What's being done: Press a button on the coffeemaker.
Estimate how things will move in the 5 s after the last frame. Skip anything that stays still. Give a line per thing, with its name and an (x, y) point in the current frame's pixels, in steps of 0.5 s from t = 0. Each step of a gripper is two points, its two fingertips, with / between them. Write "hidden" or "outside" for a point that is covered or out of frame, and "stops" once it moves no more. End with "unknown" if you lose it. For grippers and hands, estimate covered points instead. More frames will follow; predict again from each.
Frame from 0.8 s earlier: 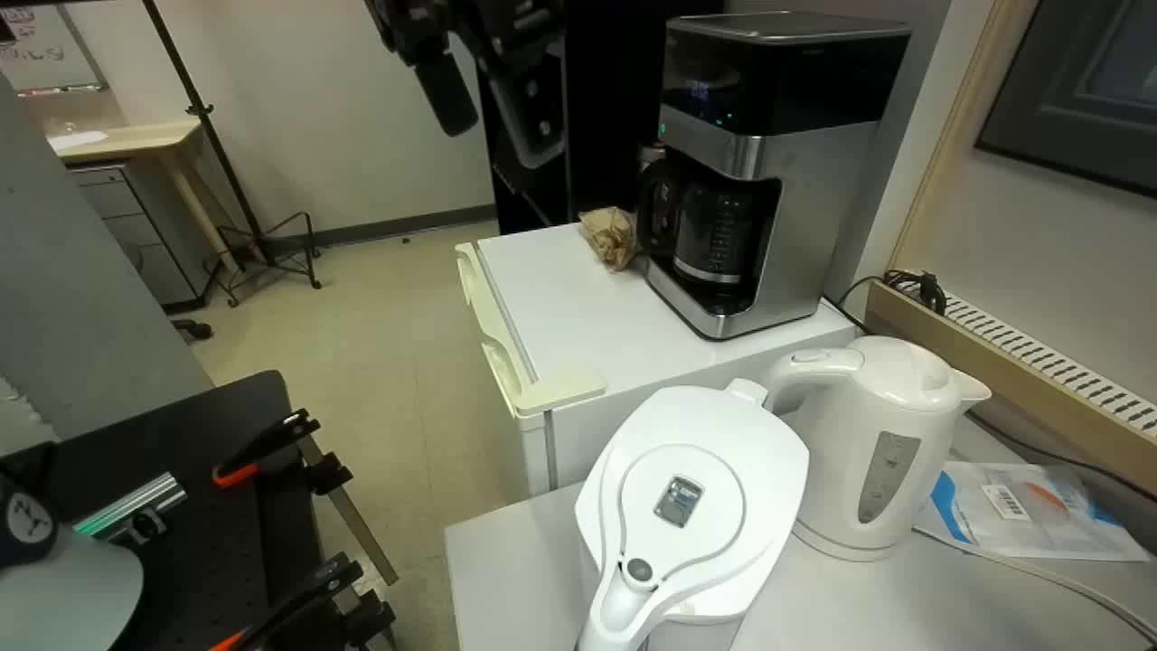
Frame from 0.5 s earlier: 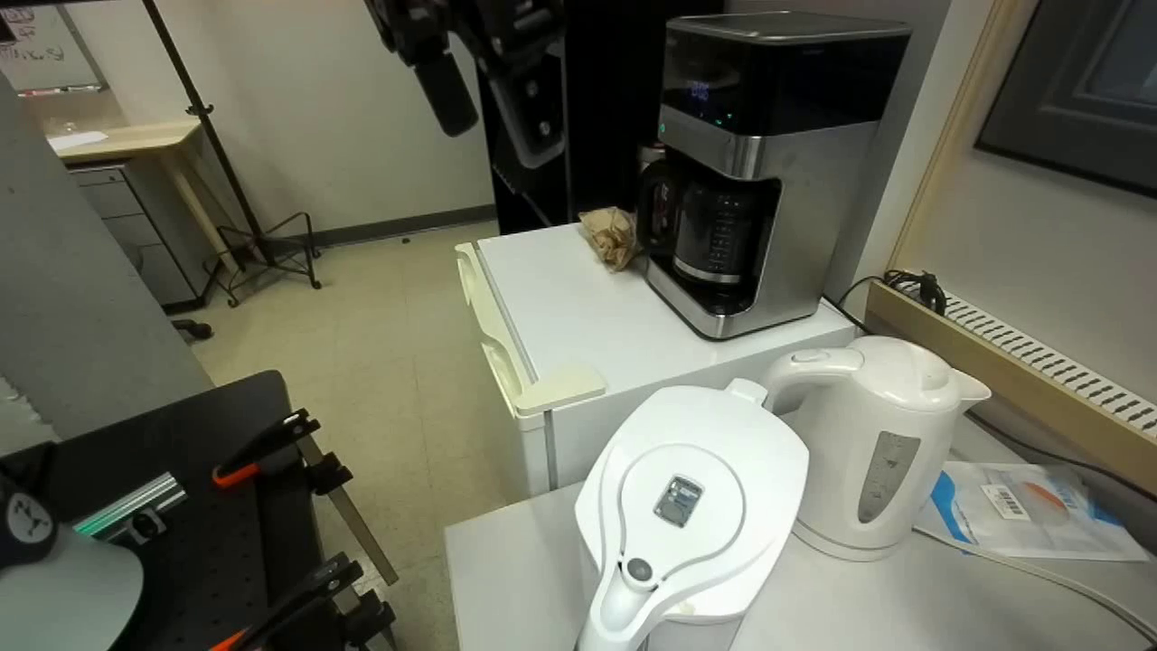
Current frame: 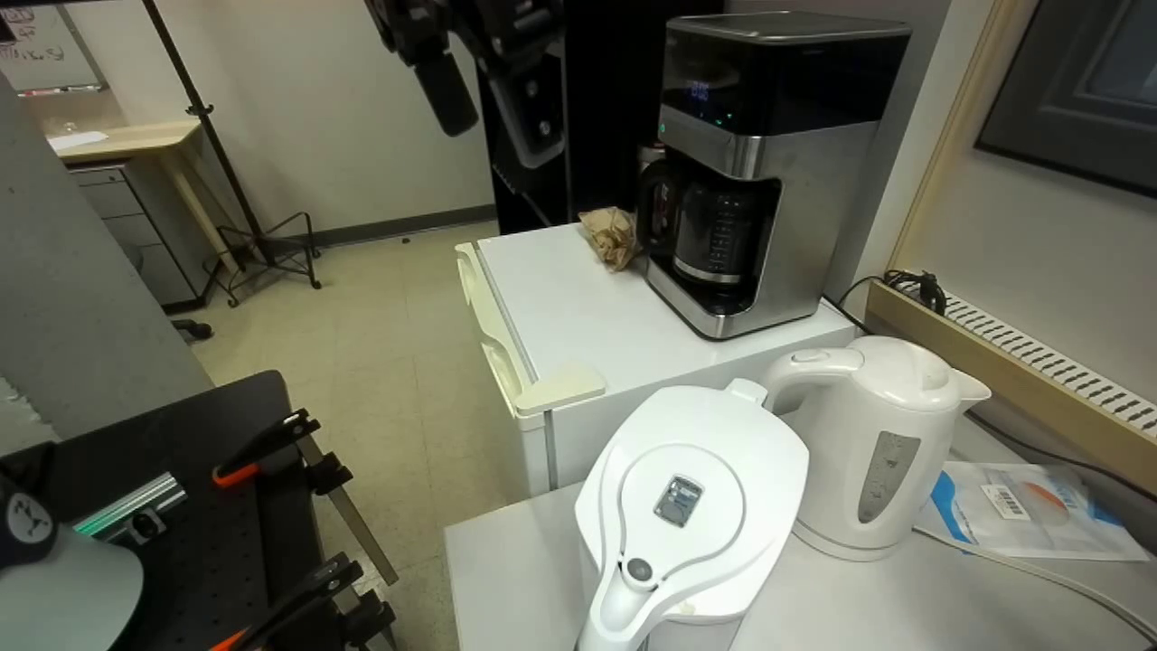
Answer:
black robot gripper: (459, 128)/(541, 159) (459, 128)/(541, 159) (487, 127)/(560, 144) (518, 125)/(581, 127) (548, 123)/(602, 110) (605, 127)/(633, 118) (650, 132)/(661, 124) (675, 135)/(685, 128) (697, 140)/(706, 133) (701, 144)/(711, 137) (705, 148)/(716, 141)

